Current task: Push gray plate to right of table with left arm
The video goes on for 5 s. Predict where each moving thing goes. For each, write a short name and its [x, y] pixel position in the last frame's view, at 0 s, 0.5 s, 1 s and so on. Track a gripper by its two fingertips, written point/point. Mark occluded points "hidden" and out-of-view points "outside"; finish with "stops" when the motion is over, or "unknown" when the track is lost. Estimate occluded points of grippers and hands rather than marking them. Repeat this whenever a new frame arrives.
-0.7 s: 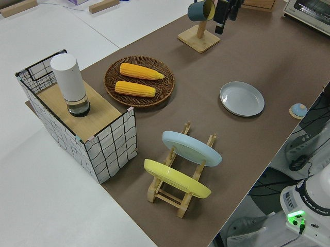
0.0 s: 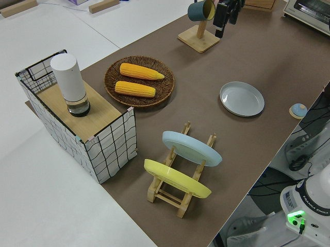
gray plate: [242, 99] [242, 99] [242, 99] [242, 99] [242, 99] [242, 99] [242, 99] [241, 98] [243, 93] [245, 87] [251, 80]
black robot gripper: [219, 37]/[232, 23] [220, 47]/[233, 34] [223, 65]/[235, 51] [226, 87]/[238, 72] [230, 108]/[241, 93] [230, 116]/[241, 101] [229, 118]/[239, 105] [232, 113]/[234, 110] [235, 108]/[237, 105] [238, 102]/[240, 99] [246, 94]/[248, 92]

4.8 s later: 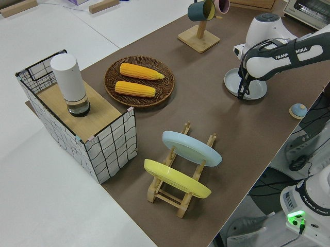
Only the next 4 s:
gray plate: [245, 84] [259, 74] [273, 65] [285, 57] [289, 54] stops
black robot gripper: [240, 98]/[241, 96] [256, 88]/[258, 86] [273, 78]/[274, 75] [286, 70]/[288, 67] [291, 69]/[292, 65] [293, 66]/[297, 59] [293, 57]/[298, 48] [288, 40]/[294, 31] [283, 23]/[290, 13]

